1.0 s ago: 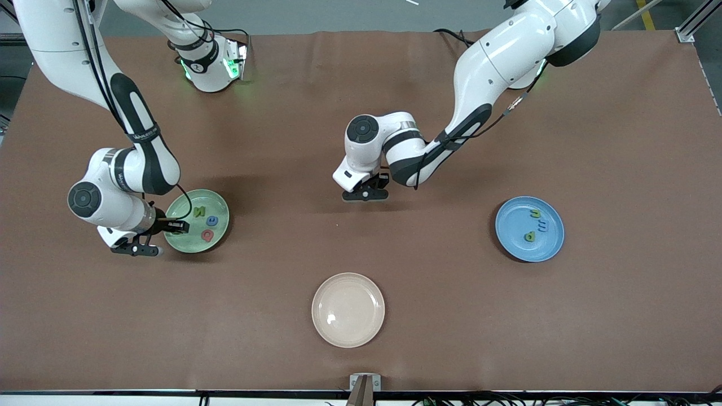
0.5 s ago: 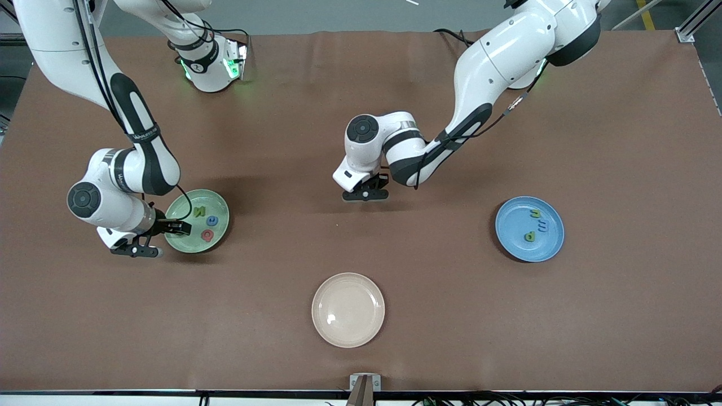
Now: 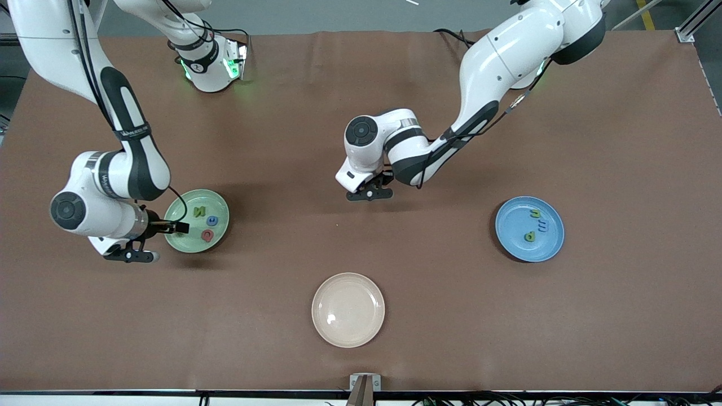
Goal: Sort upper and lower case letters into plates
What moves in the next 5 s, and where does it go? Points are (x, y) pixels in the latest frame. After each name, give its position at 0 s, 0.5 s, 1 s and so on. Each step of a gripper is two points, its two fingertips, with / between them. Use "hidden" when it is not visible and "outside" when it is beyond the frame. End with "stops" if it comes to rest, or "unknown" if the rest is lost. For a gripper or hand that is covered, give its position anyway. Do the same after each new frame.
robot's left gripper: (365, 187)/(375, 187) (402, 191)/(413, 191) (470, 199)/(481, 198) (521, 207)/(532, 208) (516, 215)/(527, 216) (512, 217)/(523, 218) (511, 218)/(541, 221) (518, 219)/(549, 220) (512, 218)/(542, 218) (496, 209)/(526, 209) (507, 202)/(538, 203)
robot's right gripper: (157, 229)/(186, 230) (130, 225)/(163, 227) (76, 219)/(114, 221) (64, 219)/(102, 220) (76, 220)/(115, 222) (60, 224)/(100, 226) (59, 215)/(99, 217) (58, 199)/(98, 201) (46, 184)/(88, 186) (41, 165)/(83, 168) (43, 156)/(85, 157)

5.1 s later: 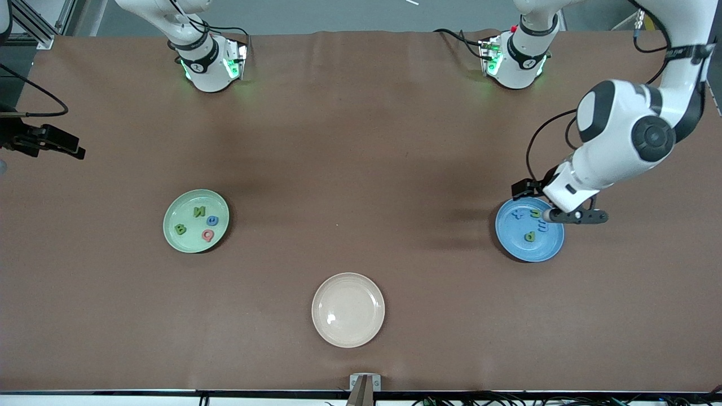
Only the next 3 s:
robot's left gripper: (514, 198)/(547, 199) (580, 178)/(619, 174) (635, 159)/(680, 154) (649, 156)/(697, 153) (641, 156)/(688, 154) stops

